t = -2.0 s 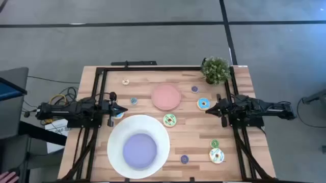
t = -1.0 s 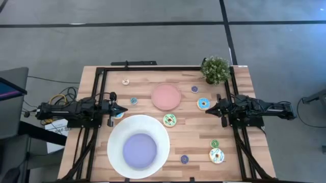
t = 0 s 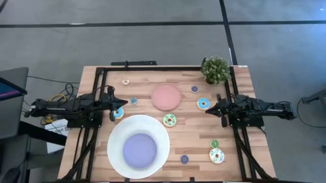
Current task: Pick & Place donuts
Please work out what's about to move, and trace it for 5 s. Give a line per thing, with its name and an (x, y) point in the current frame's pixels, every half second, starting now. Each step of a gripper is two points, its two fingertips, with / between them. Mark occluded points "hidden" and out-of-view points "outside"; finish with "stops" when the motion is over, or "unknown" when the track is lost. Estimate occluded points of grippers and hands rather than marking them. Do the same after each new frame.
robot's left gripper: (128, 101)/(128, 101) (126, 94)/(126, 95) (125, 97)/(128, 103) (114, 105)/(120, 110) (113, 110)/(118, 115) (116, 112)/(122, 118) (118, 114)/(123, 120) (119, 115)/(122, 119) (119, 115)/(122, 118) (122, 115)/(124, 118) (141, 133)/(142, 137)

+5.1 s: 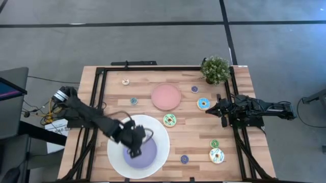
robot's left gripper: (141, 139)/(142, 143) (135, 151)/(136, 156) (133, 152)/(134, 157) (131, 152)/(133, 157) (131, 153)/(133, 157) (130, 152)/(132, 159) (130, 148)/(132, 155) (156, 139)/(157, 147) (165, 132)/(165, 133) (149, 115)/(149, 115) (138, 112)/(138, 112)

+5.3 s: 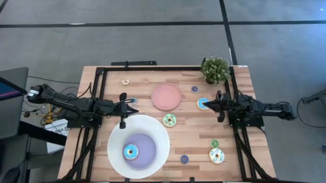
robot's right gripper: (203, 104)/(203, 104) (201, 95)/(201, 95) (194, 89)/(195, 88) (189, 93)/(191, 85) (194, 93)/(192, 85) (196, 89)/(195, 81) (194, 89)/(194, 81) (194, 91)/(193, 84) (193, 93)/(193, 85) (194, 93)/(193, 85) (197, 93)/(195, 86)

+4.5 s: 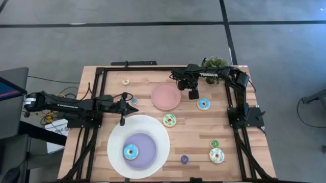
robot's right gripper: (194, 93)/(193, 85) (197, 93)/(195, 86) (195, 92)/(193, 85) (195, 92)/(194, 85) (195, 91)/(194, 86) (194, 91)/(194, 86) (182, 86)/(183, 81) (166, 90)/(168, 85) stops

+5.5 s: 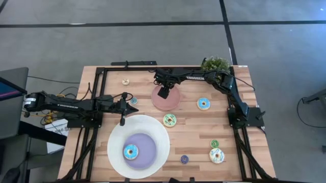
robot's left gripper: (139, 110)/(139, 110) (139, 110)/(139, 110) (139, 110)/(139, 110) (139, 110)/(139, 110) (139, 110)/(139, 110) (139, 110)/(139, 110) (139, 110)/(139, 110) (140, 104)/(140, 107) (139, 93)/(143, 103) (132, 92)/(141, 97) (131, 95)/(139, 100)
robot's right gripper: (164, 91)/(168, 85) (163, 90)/(167, 85) (163, 92)/(166, 86) (163, 92)/(166, 86) (163, 92)/(167, 84) (164, 88)/(169, 79) (183, 107)/(188, 99) (193, 116)/(198, 109) (195, 118)/(200, 111) stops

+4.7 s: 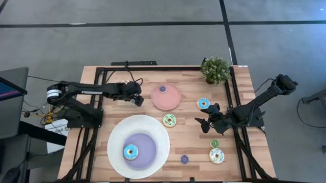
robot's left gripper: (132, 93)/(140, 99) (131, 96)/(139, 101) (131, 97)/(139, 101) (131, 96)/(139, 101) (131, 96)/(139, 101) (131, 98)/(139, 103) (131, 98)/(140, 102) (132, 99)/(139, 102) (132, 99)/(138, 103) (139, 94)/(145, 98) (157, 91)/(162, 97)

